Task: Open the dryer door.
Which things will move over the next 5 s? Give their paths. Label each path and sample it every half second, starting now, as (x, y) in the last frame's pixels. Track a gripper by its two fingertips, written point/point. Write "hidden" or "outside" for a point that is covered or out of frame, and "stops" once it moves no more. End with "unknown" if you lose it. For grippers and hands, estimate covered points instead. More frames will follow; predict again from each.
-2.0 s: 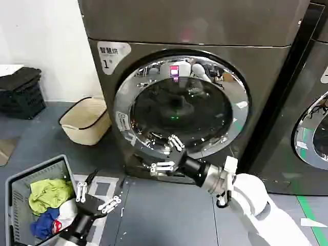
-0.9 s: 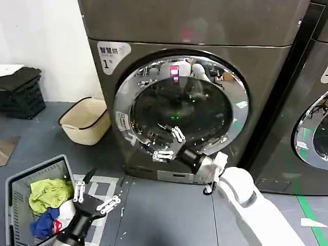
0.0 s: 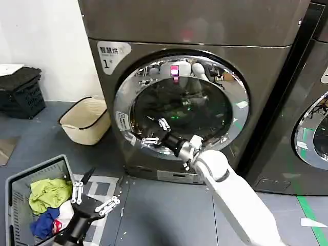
round glass dryer door with chrome rim: (181, 107) (181, 107) (181, 107) (181, 107) (180, 111) (180, 118) (183, 128) (186, 139) (187, 142) (188, 145) (204, 157)
robot's left gripper: (92, 176)/(118, 184) (92, 176)/(117, 184) (91, 176)/(117, 184) (89, 176)/(115, 184) (69, 177)/(96, 184) (40, 165)/(69, 169) (50, 156)/(76, 162) (73, 142)/(96, 151) (98, 137)/(117, 148) (129, 139)/(145, 154) (157, 145)/(171, 162)
robot's right gripper: (131, 129)/(144, 115) (126, 128)/(138, 113) (124, 129)/(135, 115) (116, 137)/(127, 120) (113, 147)/(122, 126) (122, 171)/(125, 145) (140, 199)/(136, 168) (165, 217)/(157, 185) (197, 208)/(193, 176) (242, 200)/(253, 173) outside

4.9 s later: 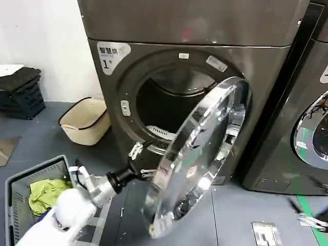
round glass dryer door with chrome rim: (198, 155) (228, 166) (269, 172) (296, 165) (305, 158) (307, 155) (308, 153) stops
robot's left gripper: (153, 144)/(167, 161) (179, 148)/(193, 167) (217, 157)/(230, 179) (257, 168)/(269, 194) (281, 163)/(294, 188) (286, 162)/(298, 186) (273, 170)/(285, 195) (233, 182)/(243, 210) (180, 191)/(184, 220) (131, 195)/(125, 217) (86, 180)/(73, 191)
robot's right gripper: (326, 195)/outside outside stops

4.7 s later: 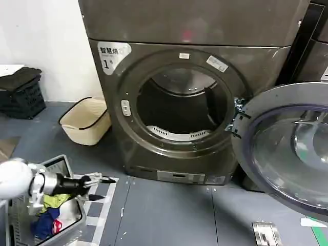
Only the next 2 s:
robot's left gripper: (113, 191)/(104, 208) (69, 180)/(52, 187) (49, 183)/(30, 185) (44, 181)/(25, 183) (43, 182)/(24, 184)

